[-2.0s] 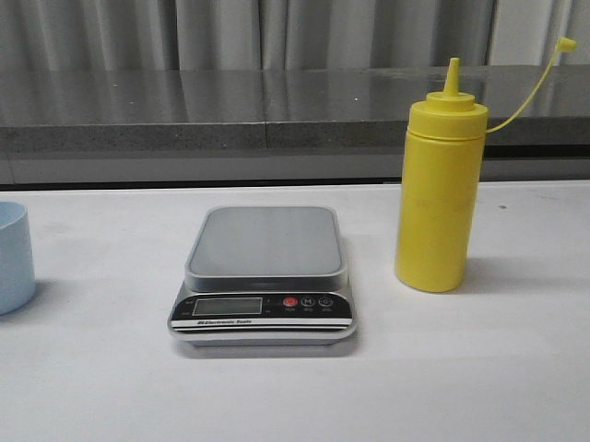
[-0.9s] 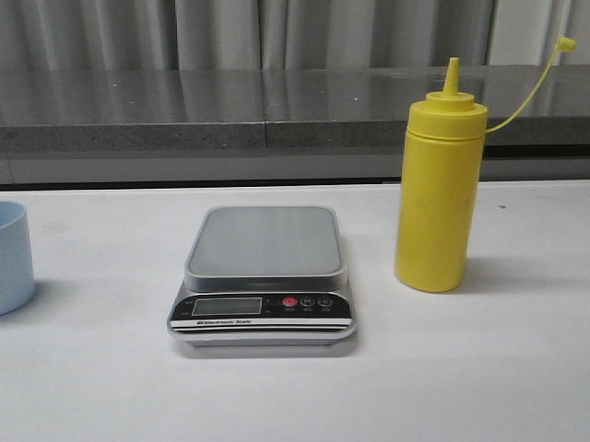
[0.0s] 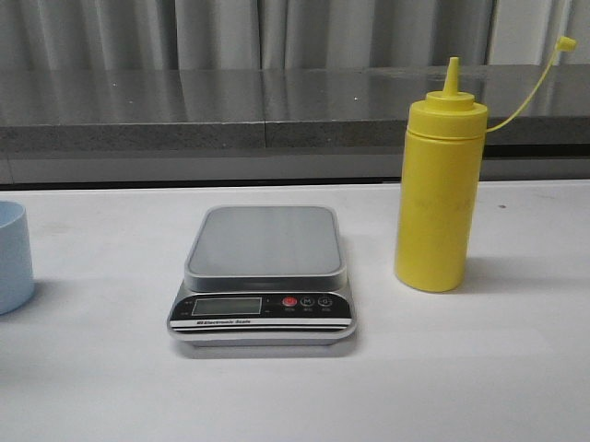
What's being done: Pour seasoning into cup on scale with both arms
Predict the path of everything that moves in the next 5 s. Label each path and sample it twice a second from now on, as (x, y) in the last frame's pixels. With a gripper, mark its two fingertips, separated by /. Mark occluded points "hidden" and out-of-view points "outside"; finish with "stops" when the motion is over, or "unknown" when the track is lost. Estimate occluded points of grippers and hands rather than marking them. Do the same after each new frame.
light blue cup: (2, 258) (2, 258) (2, 258) (3, 253) (62, 163) (177, 152) (250, 178) (257, 192) (258, 196) stops
robot's left gripper: outside outside outside outside outside (130, 94)/(133, 94) (229, 130)/(232, 130) (233, 151)/(235, 151) (218, 152)/(250, 153) (198, 78)/(250, 76) outside

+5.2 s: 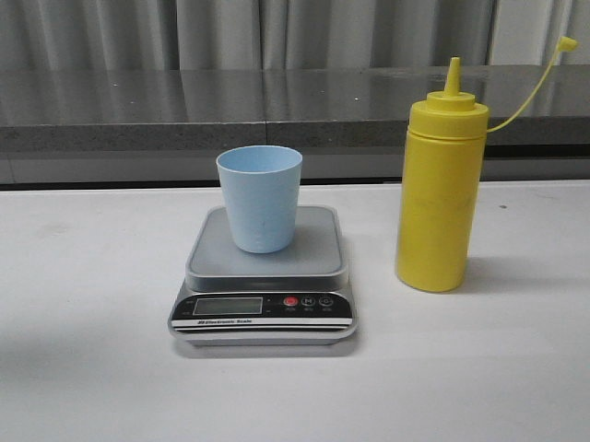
robot's right gripper: outside outside outside outside outside outside outside outside outside outside (516, 186)/(580, 172)

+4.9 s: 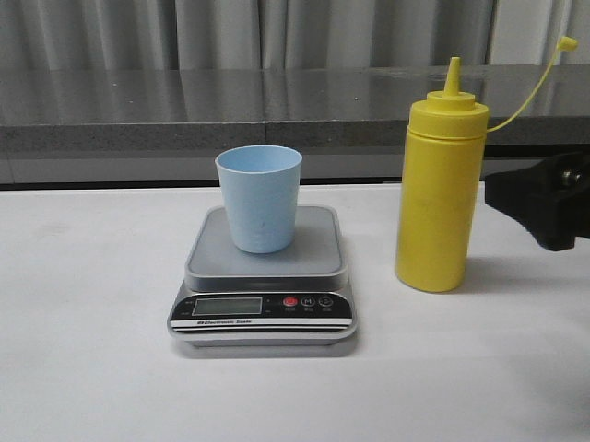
yellow squeeze bottle: (440, 190) (440, 190) (440, 190) (440, 190) (441, 184) (446, 157) (415, 131) (415, 100) (411, 97) (403, 102) (395, 106)
robot's right gripper: (531, 173)/outside (471, 203)/(529, 187) (439, 191)/(494, 176) (421, 164)/(475, 150) (419, 183)/(466, 171) (423, 174)/(470, 161) (395, 124)/(437, 92) (388, 110)/(414, 60) (389, 131)/(397, 75) (381, 150)/(372, 94) (385, 129)/(367, 73)

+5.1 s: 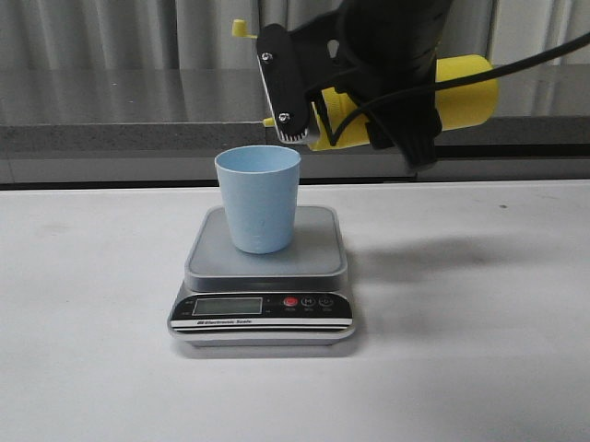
yellow squeeze bottle: (394, 107) (419, 95) (445, 84) (451, 100) (444, 134) (437, 168) (432, 185) (431, 186) (432, 187) (442, 191) (438, 193)
robot's right gripper: (388, 126)/(370, 70) (393, 124)/(373, 69) (420, 126)/(433, 71) (423, 60)/(471, 37) (438, 90)/(484, 84) (418, 158)/(459, 147) (413, 185)/(453, 172) (409, 185)/(448, 172) (411, 188)/(450, 176) (414, 215)/(458, 200) (423, 238)/(470, 222)

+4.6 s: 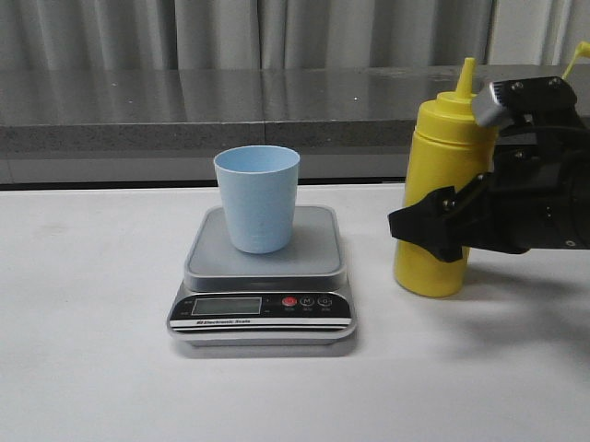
robot's right gripper: (414, 220)/(460, 204) (425, 241)/(472, 226) (442, 230)/(493, 217) (491, 229)/(549, 218) (586, 134)/outside outside stops

